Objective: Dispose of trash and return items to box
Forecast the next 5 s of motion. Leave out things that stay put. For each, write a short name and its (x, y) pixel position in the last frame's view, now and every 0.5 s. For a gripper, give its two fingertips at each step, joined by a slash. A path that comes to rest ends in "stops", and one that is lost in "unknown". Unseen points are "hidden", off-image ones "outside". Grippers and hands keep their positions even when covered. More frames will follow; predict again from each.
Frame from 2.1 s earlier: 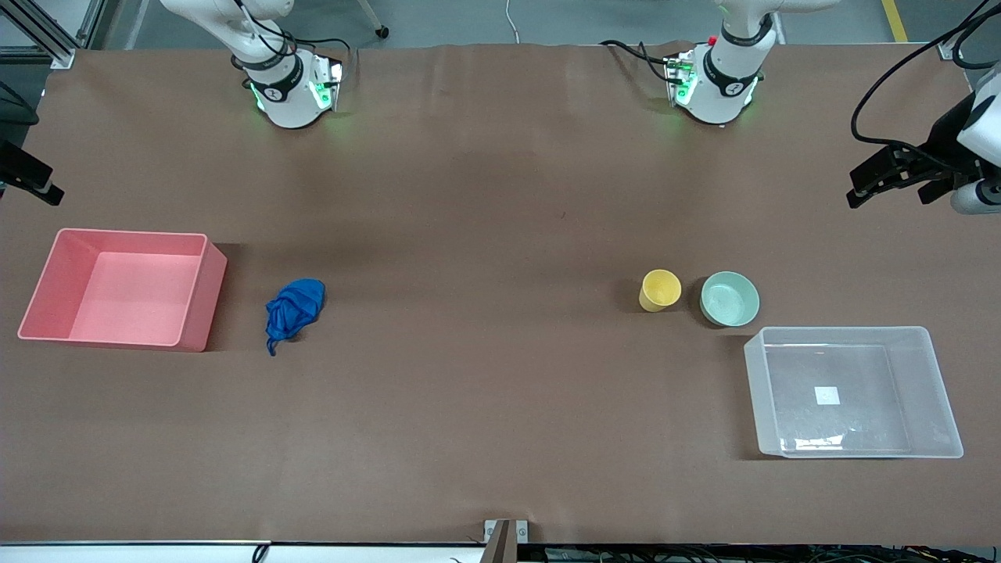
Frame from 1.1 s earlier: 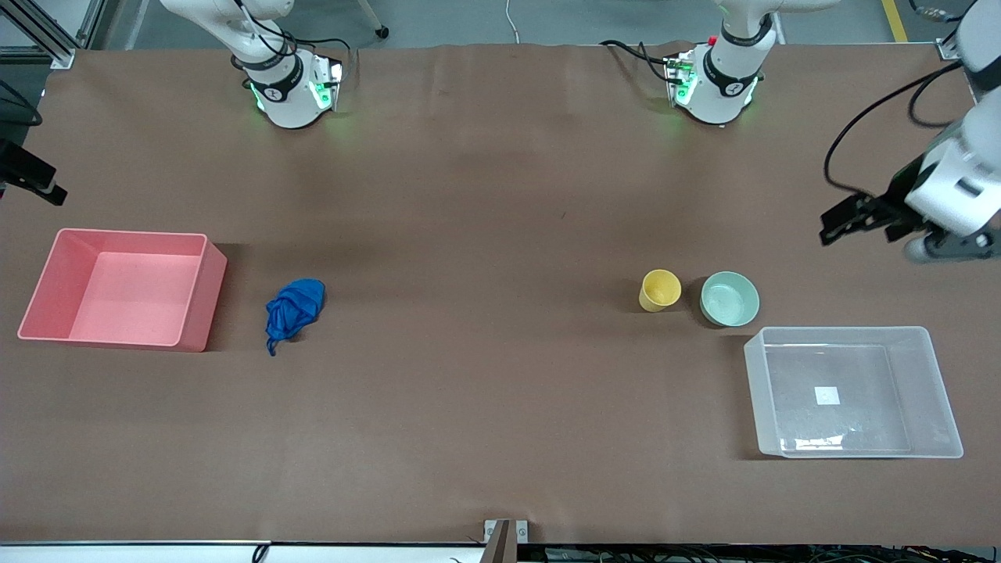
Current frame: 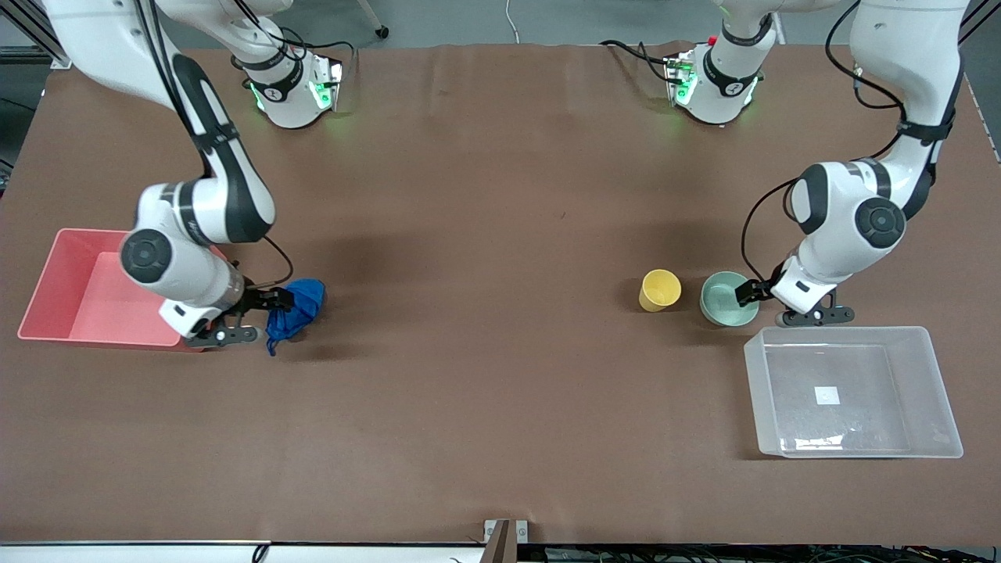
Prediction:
crumpled blue cloth: (294, 311) (294, 311) (295, 310) (256, 299) (163, 286) (141, 288) (159, 292) stops
mint green bowl: (729, 299) (729, 299) (750, 296) (803, 324) (828, 375) (815, 395) stops
robot's left gripper: (742, 303)/(782, 301) (742, 306)/(762, 305) (768, 299)/(769, 299) (832, 323)/(833, 323) (864, 389)/(865, 390) (842, 401)/(843, 401) (834, 393)/(838, 393) (864, 385)/(903, 390) (774, 310)/(824, 318) (692, 279)/(735, 289) (664, 285)/(698, 295)
robot's right gripper: (243, 311)/(286, 307) (262, 314)/(301, 310) (281, 314)/(300, 313) (265, 309)/(272, 309) (107, 284)/(115, 284) (134, 291)/(140, 291) (114, 304)/(146, 300) (76, 277)/(128, 284) (52, 220)/(110, 231) outside/(50, 198) outside/(53, 194)

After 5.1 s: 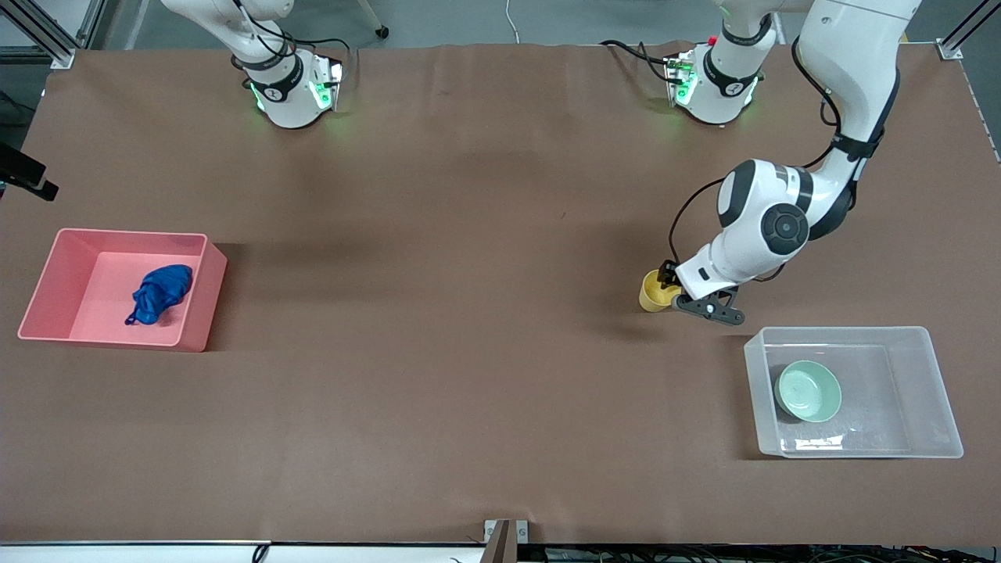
yellow cup: (660, 291) (658, 288) (680, 300) (787, 346) (809, 366) (822, 380) stops
robot's left gripper: (663, 285)/(692, 294) (673, 293)/(675, 294) (695, 306)/(696, 307) (807, 351)/(808, 352) (837, 377)/(839, 377) (838, 382)/(848, 383) (861, 389)/(911, 391) (867, 322)/(927, 326) (889, 226)/(958, 228) (885, 214)/(955, 214) (878, 208)/(947, 209)

